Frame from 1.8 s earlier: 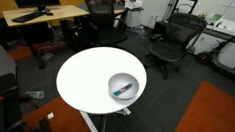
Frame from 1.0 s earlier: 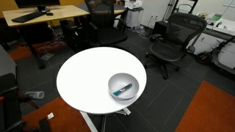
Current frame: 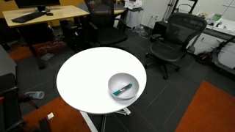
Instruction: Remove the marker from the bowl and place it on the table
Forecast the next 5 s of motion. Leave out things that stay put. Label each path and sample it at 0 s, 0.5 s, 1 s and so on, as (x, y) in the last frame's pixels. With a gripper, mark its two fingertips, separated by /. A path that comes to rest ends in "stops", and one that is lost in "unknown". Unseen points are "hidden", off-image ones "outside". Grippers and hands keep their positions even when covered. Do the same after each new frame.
gripper: outside (52, 15)/(50, 9) (80, 33)/(75, 24) (94, 48)/(87, 38) (102, 58)/(94, 47) (103, 61)/(96, 50) (105, 65)/(98, 54) (110, 73)/(102, 62) (113, 79)/(105, 67) (120, 84)/(111, 72) (123, 87)/(115, 75)

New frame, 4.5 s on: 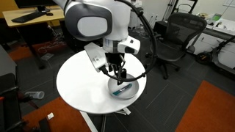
teal marker: (123, 89) (123, 89) (123, 89) (123, 89) (123, 89) (123, 89) (120, 85) (115, 80) (111, 74) (105, 71) (99, 68)
gripper: (119, 84)/(111, 72) (123, 87)/(115, 75) (125, 90)/(117, 78) (127, 92)/(118, 81) (127, 93)/(120, 83) (125, 90)/(123, 87) (125, 89)/(124, 87) (123, 83)/(121, 81) (117, 76)/(116, 73) (107, 68)/(105, 66) (101, 66)/(100, 64)

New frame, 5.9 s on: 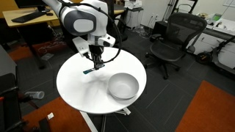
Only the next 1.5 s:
teal marker: (94, 69) (94, 77) stops
gripper: (97, 69)/(96, 67) (100, 72)/(95, 65) (99, 68)/(94, 60) (94, 62)/(90, 53)

